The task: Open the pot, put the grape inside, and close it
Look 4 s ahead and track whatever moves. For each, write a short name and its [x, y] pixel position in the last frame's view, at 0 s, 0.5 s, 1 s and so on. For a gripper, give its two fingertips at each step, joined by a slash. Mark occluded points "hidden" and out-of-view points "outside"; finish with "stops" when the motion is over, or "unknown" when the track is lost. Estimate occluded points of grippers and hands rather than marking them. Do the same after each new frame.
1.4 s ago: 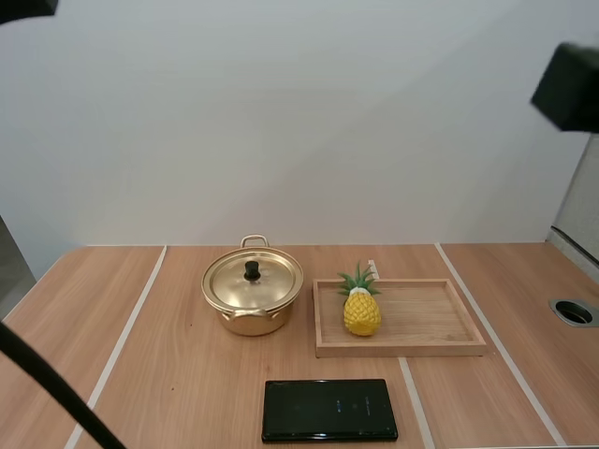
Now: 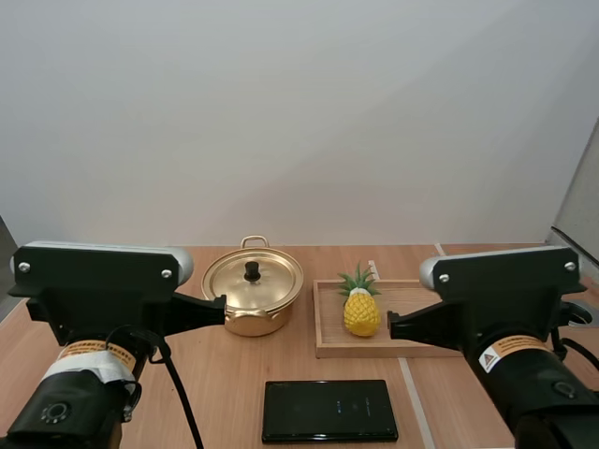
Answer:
robot's left gripper: [159, 257]/[160, 257] [174, 297]/[174, 297] [172, 315]/[172, 315] [172, 315]/[172, 315] [170, 312]/[171, 312] [169, 317]/[170, 317] stops
robot's right gripper: [447, 278]/[447, 278] [443, 296]/[443, 296] [434, 329]/[434, 329] stops

